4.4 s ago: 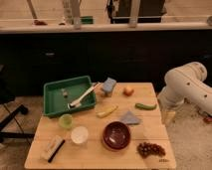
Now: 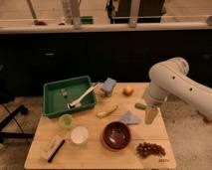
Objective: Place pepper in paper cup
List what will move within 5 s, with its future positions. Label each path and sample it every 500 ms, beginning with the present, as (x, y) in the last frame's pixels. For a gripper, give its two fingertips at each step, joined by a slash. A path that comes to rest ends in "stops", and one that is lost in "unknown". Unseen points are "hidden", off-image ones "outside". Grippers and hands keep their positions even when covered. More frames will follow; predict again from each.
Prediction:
robot's right gripper: (148, 123)/(142, 99) (145, 122)/(139, 99) (141, 122)/(136, 98) (137, 122)/(131, 98) (135, 121)/(130, 97) (152, 115)/(148, 91) (159, 109)/(156, 86) (160, 107)/(157, 85) (158, 106)/(157, 86) (156, 106)/(156, 86) (153, 105)/(156, 87)

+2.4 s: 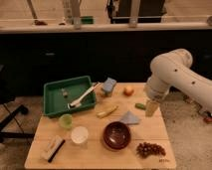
robot's right gripper: (149, 116)/(145, 92) (159, 110)/(157, 87) (160, 107)/(157, 85) (159, 106)/(157, 85) (156, 106)/(156, 86) (154, 106)/(156, 87) (151, 106)/(154, 88) (147, 106)/(151, 89) (144, 107)/(148, 91) (140, 107)/(144, 91) (137, 108)/(141, 93)

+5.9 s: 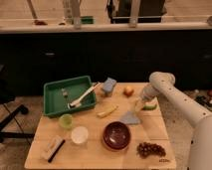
robot's right gripper: (135, 111)/(139, 96) (134, 111)/(137, 98) (133, 113)/(136, 100) (133, 111)/(135, 104) (135, 105)/(135, 104) (134, 104)/(134, 103) (131, 105)/(132, 102) (138, 111)/(138, 99) (144, 114)/(142, 97) (147, 115)/(143, 99) (148, 116)/(142, 101)

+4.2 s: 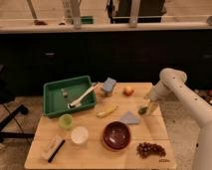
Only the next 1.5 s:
robot's right gripper: (147, 115)/(143, 98) (148, 115)/(143, 100) (148, 118)/(142, 102) (148, 120)/(143, 105)

